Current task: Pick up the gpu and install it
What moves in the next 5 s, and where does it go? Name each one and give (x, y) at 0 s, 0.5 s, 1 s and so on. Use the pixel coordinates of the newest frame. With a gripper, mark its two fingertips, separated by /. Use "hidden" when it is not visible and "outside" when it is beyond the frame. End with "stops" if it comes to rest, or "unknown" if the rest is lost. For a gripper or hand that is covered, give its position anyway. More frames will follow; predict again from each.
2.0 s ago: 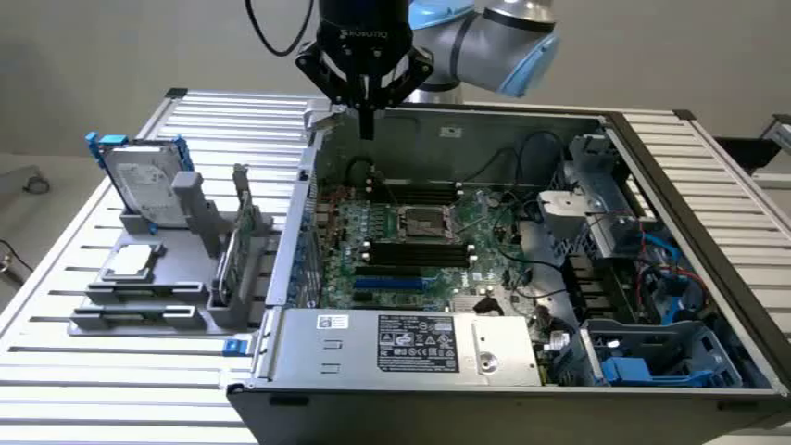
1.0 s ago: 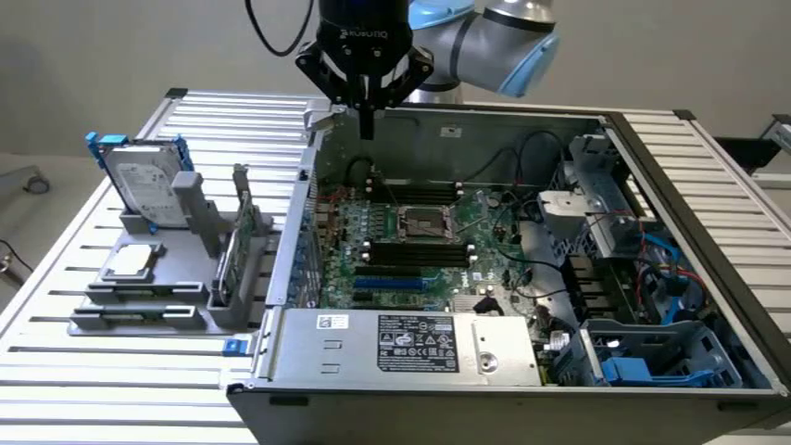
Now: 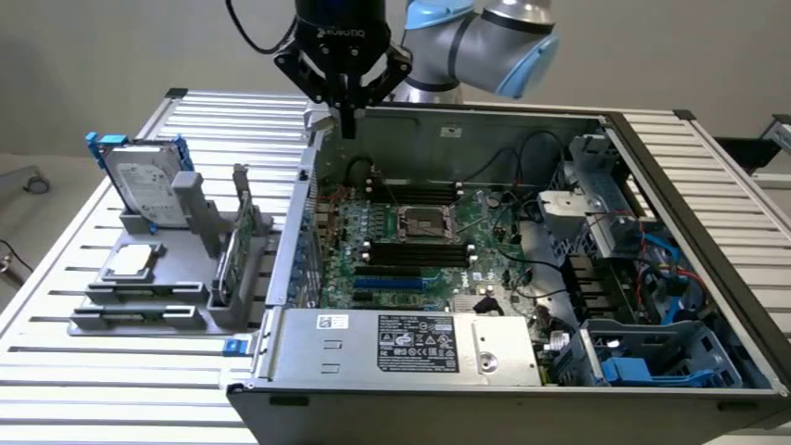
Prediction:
gripper: (347, 133)/(347, 133) (326, 132)/(326, 132) (305, 130)/(305, 130) (285, 126)/(284, 126) (265, 123)/(265, 123) (246, 121)/(245, 121) (230, 122)/(230, 122) (227, 124)/(226, 124) (223, 126)/(223, 126) stops

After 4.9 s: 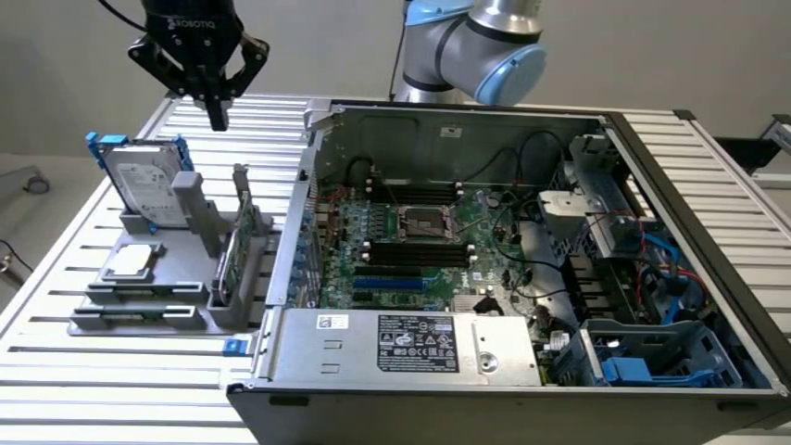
gripper: (221, 127)/(220, 127) (221, 127)/(220, 127) (221, 127)/(220, 127) (230, 128)/(211, 128) (233, 136)/(209, 136) (233, 146)/(209, 146) (234, 156)/(209, 156) (233, 167)/(209, 168) (229, 180)/(204, 180) (223, 192)/(199, 192) (221, 203)/(197, 204)

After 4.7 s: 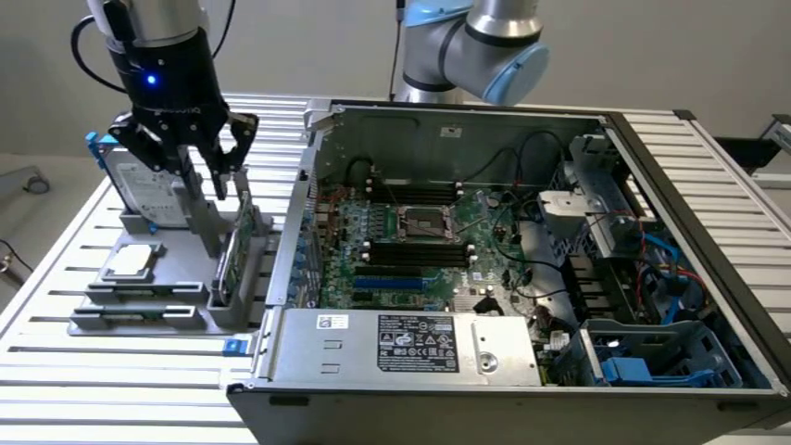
gripper: (222, 197)/(197, 197) (221, 207)/(197, 208) (222, 218)/(197, 219) (223, 229)/(198, 229) (229, 235)/(205, 236) (235, 240)/(212, 241) (238, 243)/(215, 244) stops

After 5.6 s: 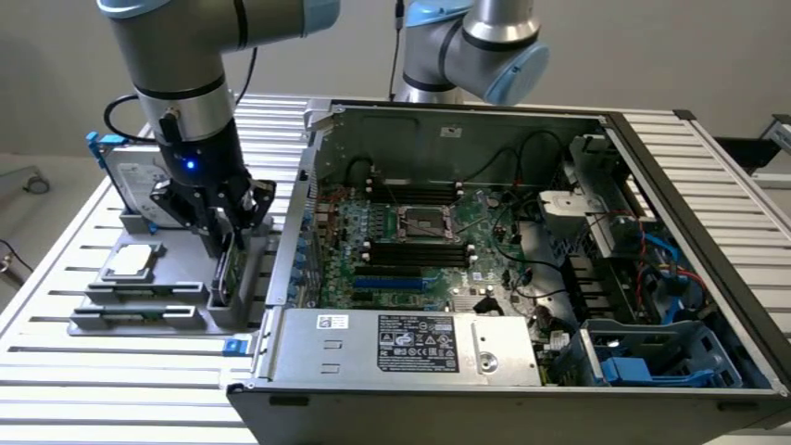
graphics card: (234, 252) (232, 252) (231, 252) (231, 252) (230, 251) (229, 249) (226, 242) (222, 231) (218, 219) (214, 208) (209, 195)
gripper: (242, 244)/(220, 244) (238, 244)/(224, 245) (238, 244)/(224, 245) (238, 245)/(224, 245) (238, 244)/(225, 245) (237, 241)/(223, 241) (234, 234)/(221, 234) (230, 223)/(216, 223) (226, 210)/(211, 210) (221, 196)/(205, 196) (215, 181)/(199, 181)

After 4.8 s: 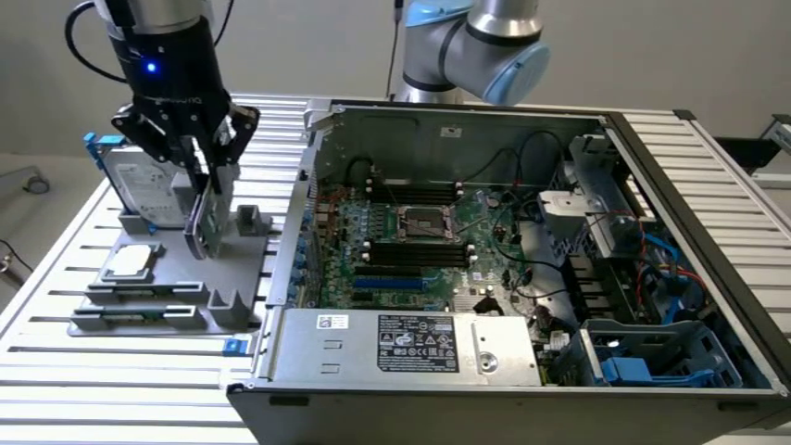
graphics card: (211, 201) (204, 186) (201, 173) (199, 161) (218, 157) (237, 153) (258, 152) (280, 153) (301, 153) (327, 158) (357, 167)
gripper: (217, 187)/(202, 187) (211, 172)/(195, 172) (206, 157)/(190, 157) (210, 144)/(193, 143) (226, 135)/(208, 134) (248, 134)/(230, 134) (271, 133)/(253, 133) (293, 132)/(276, 132) (316, 133)/(299, 132) (340, 137)/(322, 136) (363, 145)/(346, 145)

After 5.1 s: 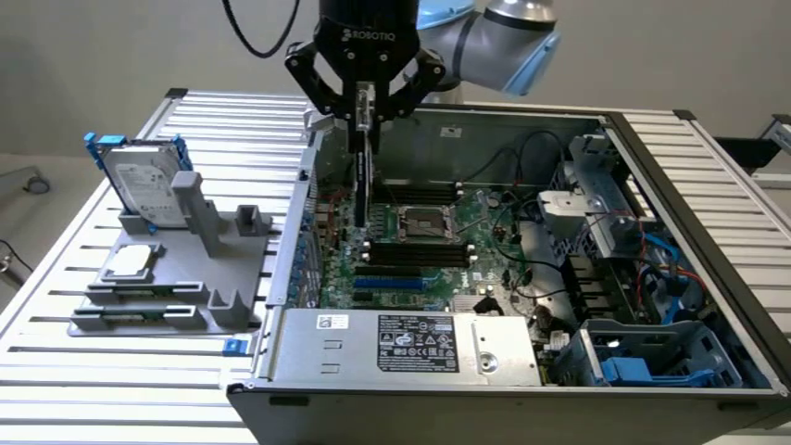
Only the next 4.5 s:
graphics card: (363, 169) (387, 179) (407, 186) (419, 191) (431, 197) stops
gripper: (368, 147)/(351, 146) (390, 155)/(374, 154) (412, 162)/(396, 162) (431, 170)/(416, 169) (435, 175)/(420, 174) stops

